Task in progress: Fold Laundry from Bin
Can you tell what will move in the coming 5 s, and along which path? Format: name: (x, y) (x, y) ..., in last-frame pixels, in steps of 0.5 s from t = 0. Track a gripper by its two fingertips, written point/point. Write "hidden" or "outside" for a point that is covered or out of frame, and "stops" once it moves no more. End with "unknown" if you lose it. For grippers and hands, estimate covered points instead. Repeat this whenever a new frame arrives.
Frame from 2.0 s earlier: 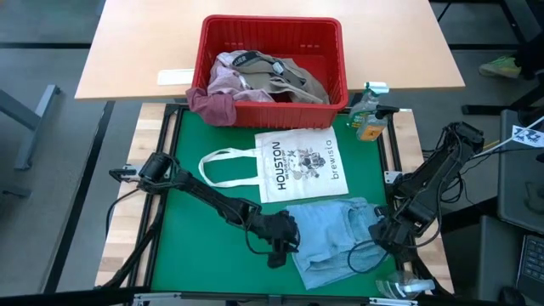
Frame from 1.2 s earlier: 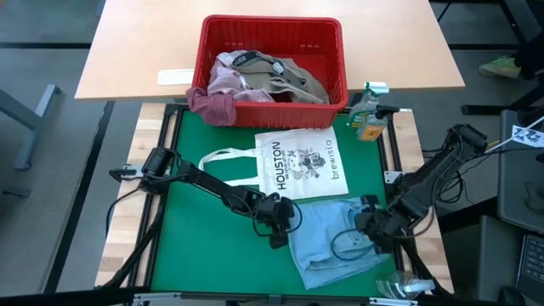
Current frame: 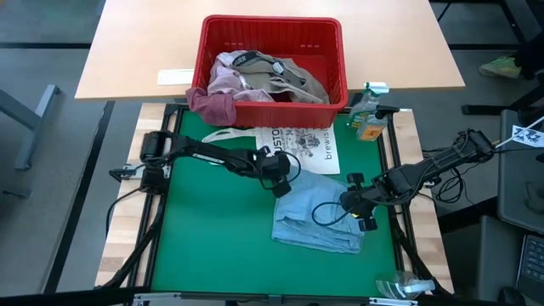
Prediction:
light blue denim shorts: (319, 212) (319, 212) (319, 212) (321, 212) (321, 212) (321, 212) (321, 212) (321, 214) (320, 221) (318, 227) (317, 234)
robot's left gripper: (283, 172)/(284, 175) (283, 216)/(283, 220) (283, 211)/(284, 221) (285, 215)/(286, 224) (286, 214)/(287, 224) (286, 214)/(287, 224) (286, 213)/(287, 223) (287, 214)/(288, 216) (286, 212)/(286, 212) (273, 232)/(273, 232) (272, 243)/(272, 243)
robot's right gripper: (347, 212)/(345, 203) (345, 213)/(343, 204) (345, 223)/(343, 214) (359, 239)/(357, 229) (368, 236)/(368, 227) (364, 238)/(364, 229) (353, 241)/(354, 232) (351, 233)/(351, 233) (350, 236)/(350, 235) (366, 260)/(366, 258) (366, 267)/(366, 266)

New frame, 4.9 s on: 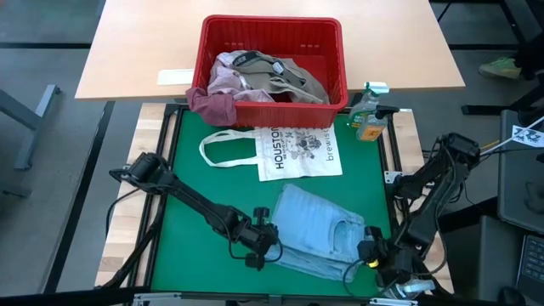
light blue denim shorts: (317, 233) (319, 237) (320, 240) (320, 238) (317, 227) (315, 216) (314, 210) (314, 207) stops
robot's left gripper: (271, 241)/(271, 241) (274, 250)/(274, 250) (278, 249)/(277, 255) (284, 246)/(283, 252) (288, 237)/(288, 243) (292, 224)/(292, 229) (296, 204)/(297, 209) (290, 229)/(290, 235) (286, 222)/(287, 232) stops
robot's right gripper: (366, 267)/(365, 266) (369, 267)/(368, 266) (370, 271)/(368, 263) (369, 271)/(366, 261) (362, 265)/(358, 255) (355, 235)/(354, 226) (352, 199)/(352, 190) (340, 211)/(340, 202) (337, 221)/(335, 211) (340, 225)/(338, 215) (343, 217)/(341, 208)

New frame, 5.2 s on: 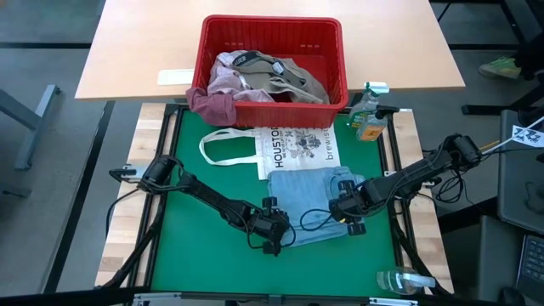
light blue denim shorts: (314, 205) (314, 205) (314, 205) (320, 221) (327, 232) (330, 235) (327, 230) (322, 221) stops
robot's left gripper: (285, 220)/(285, 229) (286, 221)/(286, 228) (290, 224)/(290, 225) (295, 245)/(295, 245) (291, 255)/(291, 256) (294, 246)/(293, 252) (297, 226)/(297, 232) (292, 209)/(293, 214) (269, 165)/(271, 170) (238, 140)/(242, 145) (242, 145)/(245, 150)
robot's right gripper: (342, 215)/(341, 208) (341, 211)/(341, 211) (343, 212)/(343, 211) (355, 233)/(355, 232) (363, 248)/(362, 247) (363, 251)/(360, 242) (359, 236)/(357, 228) (348, 221)/(346, 212) (337, 212)/(335, 204) (340, 215)/(338, 206) (364, 222)/(363, 214)

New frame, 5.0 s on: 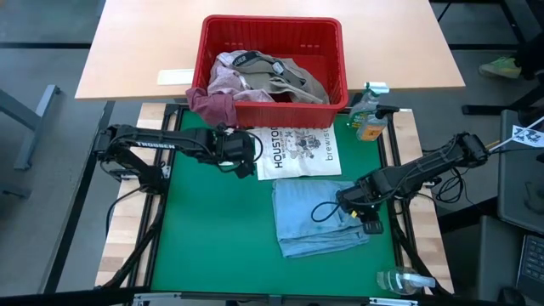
robot's left gripper: (242, 145)/(245, 150) (248, 155)/(251, 160) (280, 195)/(282, 200) (277, 205)/(278, 211) (272, 188)/(274, 194) (229, 137)/(233, 142) (218, 124)/(223, 128) (223, 119)/(228, 122) (222, 116)/(230, 121) (220, 119)/(228, 124) (199, 124)/(207, 129)
robot's right gripper: (364, 222)/(363, 214) (350, 215)/(350, 207) (362, 219)/(363, 212) (369, 231)/(370, 223) (370, 232)/(369, 223) (359, 224)/(357, 215) (355, 224)/(354, 215) stops

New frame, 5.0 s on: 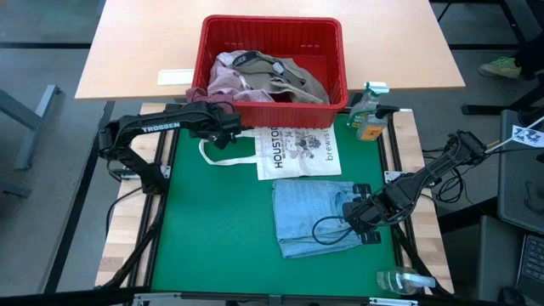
dark pink cloth: (212, 106) (212, 106) (212, 106) (212, 106) (222, 117) (248, 149) (270, 176) (277, 183) stops
robot's left gripper: (199, 124)/(207, 129) (225, 125)/(233, 129) (227, 121)/(236, 124) (227, 120)/(236, 123) (229, 117)/(233, 119) (250, 143)/(250, 143) (269, 171)/(270, 171) (272, 179)/(272, 179) stops
robot's right gripper: (354, 223)/(353, 214) (354, 223)/(353, 214) (354, 223)/(353, 214) (354, 223)/(353, 214) (354, 223)/(353, 214) (353, 222)/(351, 213) (330, 213)/(328, 204) (310, 216)/(309, 206) (302, 207)/(302, 198) (290, 204)/(290, 196) (281, 207)/(281, 199)

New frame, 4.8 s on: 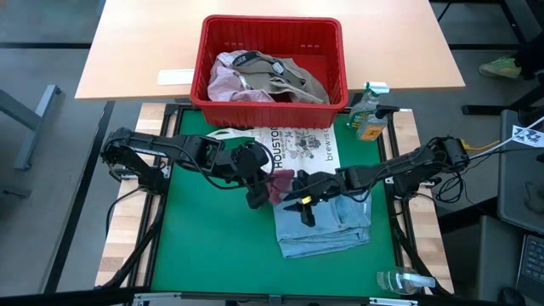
dark pink cloth: (275, 184) (275, 185) (275, 186) (275, 186) (275, 186) (279, 190) (305, 209) (326, 243) (330, 249) (329, 235) (328, 221)
robot's left gripper: (271, 179)/(271, 179) (271, 179)/(271, 179) (271, 179)/(271, 179) (271, 180)/(271, 180) (271, 180)/(271, 180) (271, 186)/(271, 186) (269, 208)/(269, 208) (294, 245)/(294, 245) (301, 254)/(301, 254) (299, 221)/(299, 221) (296, 196)/(297, 197)
robot's right gripper: (284, 208)/(284, 200) (287, 208)/(288, 201) (293, 206)/(294, 199) (287, 201)/(287, 194) (283, 200)/(283, 193) (288, 195)/(287, 194) (345, 191)/(345, 190) (362, 238)/(362, 238) (362, 242)/(361, 242) (342, 207)/(342, 207) (343, 174)/(343, 174)

